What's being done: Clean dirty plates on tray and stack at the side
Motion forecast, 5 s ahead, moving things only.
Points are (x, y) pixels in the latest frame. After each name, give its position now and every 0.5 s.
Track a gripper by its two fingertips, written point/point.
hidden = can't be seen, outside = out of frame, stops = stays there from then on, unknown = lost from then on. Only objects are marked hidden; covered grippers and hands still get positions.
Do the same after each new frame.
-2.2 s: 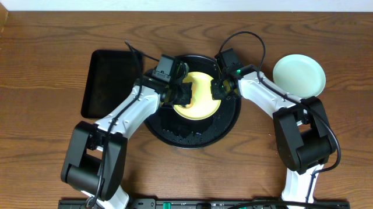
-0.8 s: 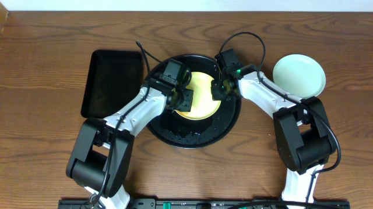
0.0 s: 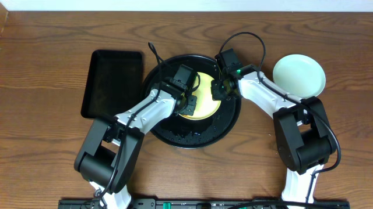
yellow plate: (196, 96) (196, 96) (196, 96) (196, 96) (196, 96) (195, 89) (188, 65) (187, 56) (189, 52) (202, 51) (233, 54)
green and yellow sponge: (187, 105) (189, 103) (191, 98) (191, 94) (183, 51) (133, 57) (121, 72) (118, 75) (116, 75) (113, 77) (110, 84)
robot's left gripper: (184, 106)/(187, 107) (185, 103)/(186, 103) (184, 95)/(185, 96) (183, 86)/(184, 87) (182, 50)/(183, 50) (129, 62)/(131, 62) (118, 77)/(119, 76) (132, 79)/(133, 78) (129, 79)/(130, 78) (102, 75)/(103, 74) (108, 89)/(109, 88)
robot's right gripper: (219, 95)/(219, 95) (219, 95)/(219, 95) (219, 95)/(219, 95) (219, 95)/(219, 95) (219, 95)/(219, 95) (218, 84)/(218, 84) (208, 57)/(208, 57) (204, 45)/(204, 45) (203, 42)/(203, 42) (199, 44)/(199, 44) (207, 53)/(207, 53)

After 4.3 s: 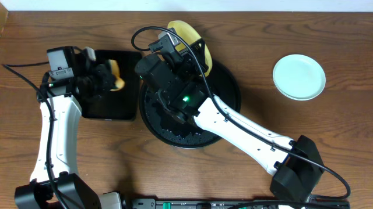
yellow plate: (189, 49) (220, 53) (252, 57) (283, 60) (307, 77) (300, 75) stops
green and yellow sponge: (114, 75) (111, 81) (108, 87) (105, 93) stops
robot's left gripper: (111, 77)/(112, 77) (105, 84)/(107, 84) (103, 92)/(115, 85) (106, 84)/(121, 77) (109, 80)/(127, 72) (98, 61)/(119, 53) stops
robot's right gripper: (202, 42)/(202, 42) (198, 51)/(198, 51) (238, 50)/(238, 50) (317, 62)/(317, 62) (339, 66)/(350, 71) (305, 57)/(325, 65) (266, 61)/(289, 64) (270, 61)/(296, 63) (318, 88)/outside (293, 123)/(340, 114) (275, 117)/(311, 112)

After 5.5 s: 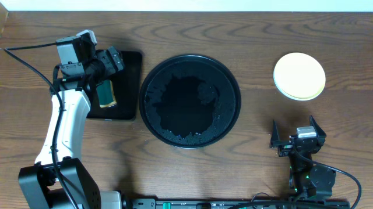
robot's left gripper: (97, 62)/(120, 54) (97, 62)/(120, 54) (97, 63)/(121, 54) (86, 68)/(116, 62) (102, 112)/(129, 109) (103, 111)/(131, 112) (104, 120)/(131, 118) stops

